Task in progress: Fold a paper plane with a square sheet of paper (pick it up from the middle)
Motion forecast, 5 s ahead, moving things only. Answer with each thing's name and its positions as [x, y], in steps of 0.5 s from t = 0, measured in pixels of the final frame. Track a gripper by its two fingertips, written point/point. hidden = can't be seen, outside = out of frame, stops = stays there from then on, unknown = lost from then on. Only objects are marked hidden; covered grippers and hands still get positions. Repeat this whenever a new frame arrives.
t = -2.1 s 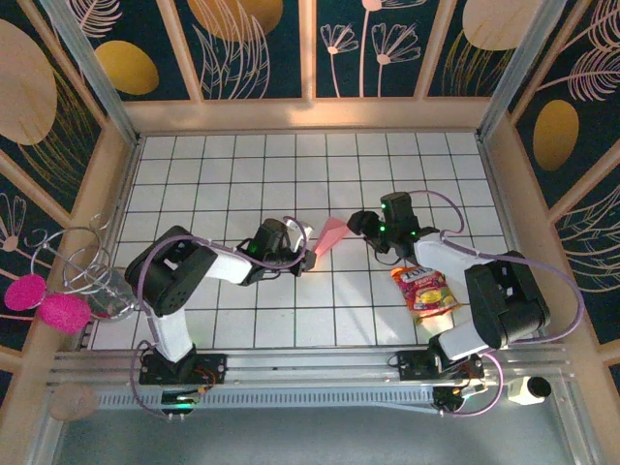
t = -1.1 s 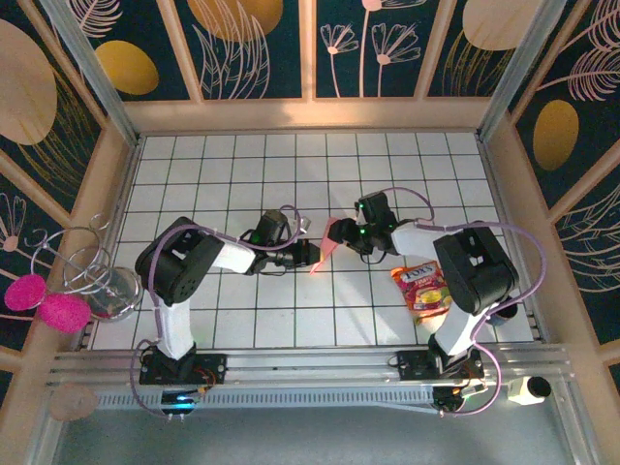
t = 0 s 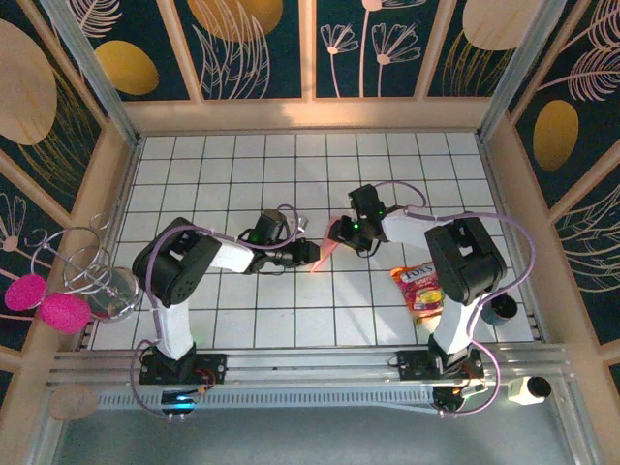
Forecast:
robot's right gripper: [332, 238]/[344, 243] [330, 235]/[344, 241] [330, 225]/[338, 228] [323, 234]/[328, 236] [320, 234]/[326, 236] [325, 237]/[330, 239] [321, 238]/[325, 240] stops

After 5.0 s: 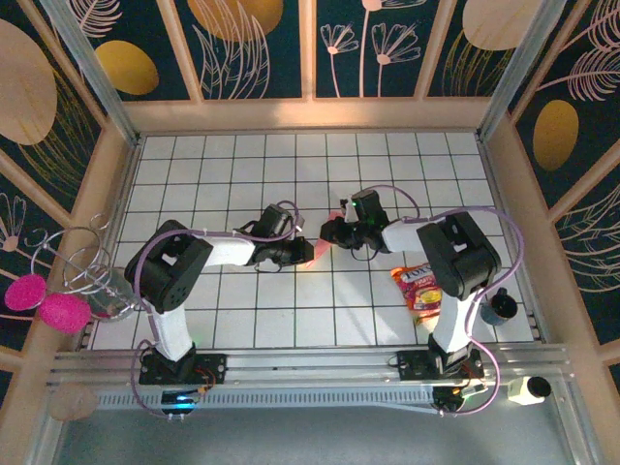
robot's left gripper: [310, 258]/[313, 257] [310, 258]/[313, 257] [310, 258]/[313, 257] [306, 255]/[312, 254] [312, 242]/[313, 242] [313, 251]/[313, 251] [312, 253]/[312, 253] [310, 256]/[310, 256] [306, 265]/[306, 265] [303, 271]/[303, 271] [305, 252]/[305, 252]
robot's right gripper: [319, 234]/[325, 236] [315, 234]/[320, 235] [317, 240]/[321, 242] [317, 240]/[321, 242] [316, 242]/[318, 242] [315, 243]/[315, 243] stops

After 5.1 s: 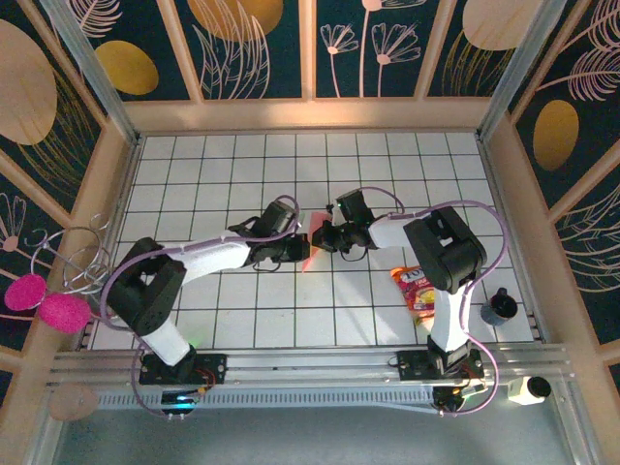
robot's left gripper: [307, 252]/[307, 252] [308, 262]/[308, 262] [308, 263]/[308, 263] [308, 261]/[308, 261] [311, 247]/[311, 247] [310, 246]/[310, 246] [309, 245]/[309, 245] [307, 246]/[307, 246] [288, 218]/[302, 215] [243, 241]/[268, 230] [240, 240]/[267, 230]
robot's right gripper: [311, 244]/[311, 244] [311, 244]/[311, 244] [319, 223]/[319, 223] [319, 226]/[319, 226] [318, 225]/[319, 225] [318, 228]/[318, 228] [321, 230]/[321, 230] [350, 204]/[350, 204] [328, 208]/[340, 212] [308, 229]/[325, 236] [313, 228]/[326, 234]

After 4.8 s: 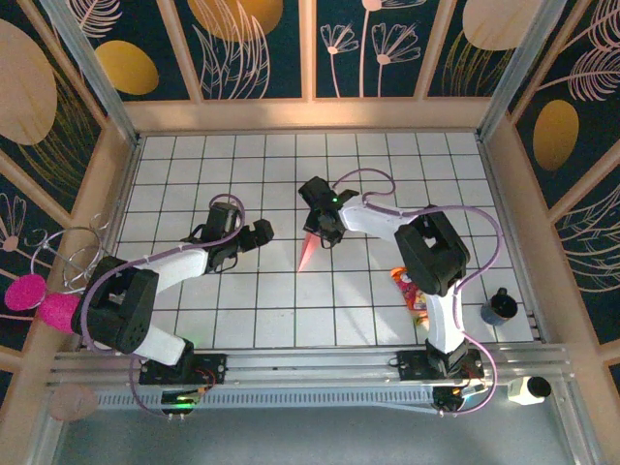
pink paper plane: [315, 234] [315, 234] [307, 227] [292, 227] [297, 235] [307, 235] stops
robot's left gripper: [240, 241]/[267, 230] [240, 240]/[267, 230] [230, 233]/[255, 219] [230, 229]/[250, 215] [256, 236]/[266, 228] [278, 234]/[285, 229] [287, 234]/[296, 227] [294, 230]/[301, 226] [294, 229]/[295, 228] [288, 223]/[288, 223] [288, 230]/[288, 230]
robot's right gripper: [313, 227]/[327, 234] [318, 232]/[325, 235] [319, 224]/[319, 225] [299, 219]/[299, 219] [307, 229]/[308, 229] [317, 231]/[317, 231] [318, 233]/[318, 233] [318, 233]/[318, 233] [318, 233]/[318, 233] [323, 228]/[323, 228] [320, 228]/[327, 231]

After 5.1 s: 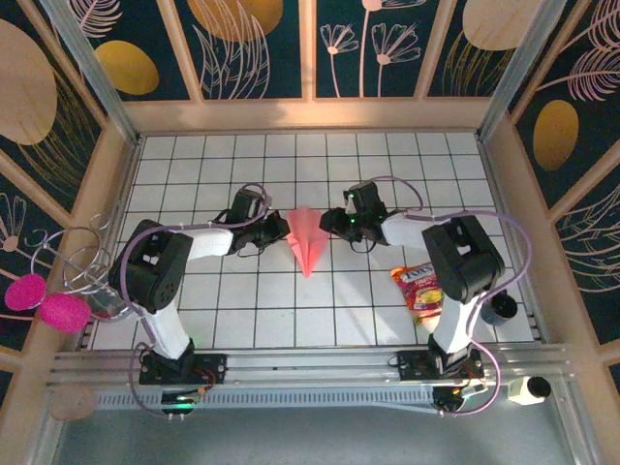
pink paper plane: [307, 236] [307, 236] [307, 237] [307, 238] [307, 238] [307, 239] [310, 237] [318, 232] [327, 210] [329, 200] [325, 199]
robot's left gripper: [288, 230]/[288, 230] [289, 230]/[289, 230] [289, 231]/[289, 231] [289, 232]/[289, 232] [289, 233]/[289, 233] [289, 235]/[289, 235] [289, 234]/[289, 234] [277, 230]/[285, 225] [249, 222]/[267, 212] [242, 226]/[267, 212] [242, 226]/[268, 212]
robot's right gripper: [321, 225]/[331, 229] [300, 239]/[316, 241] [290, 244]/[308, 245] [292, 248]/[310, 247] [296, 244]/[309, 244] [298, 245]/[310, 245] [303, 249]/[313, 249] [310, 245]/[311, 245] [327, 210]/[329, 210] [326, 208]/[332, 208] [323, 207]/[332, 207]

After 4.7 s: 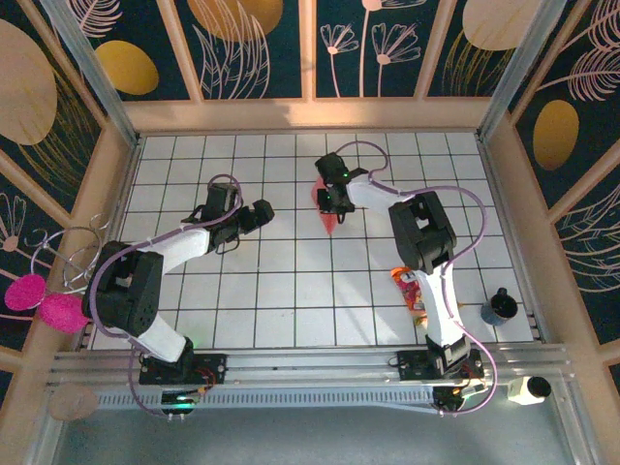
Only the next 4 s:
robot's left gripper: [242, 226]/[268, 212] [242, 226]/[268, 213] [242, 227]/[267, 214] [236, 218]/[262, 204] [207, 199]/[237, 185] [161, 218]/[196, 205] [153, 215]/[187, 204] [163, 215]/[197, 209] [165, 213]/[199, 208]
robot's right gripper: [326, 208]/[332, 208] [322, 207]/[332, 206] [321, 204]/[332, 203] [319, 198]/[333, 198] [350, 173]/[377, 177] [430, 188]/[461, 205] [439, 198]/[469, 213] [425, 206]/[457, 214] [425, 206]/[457, 213]

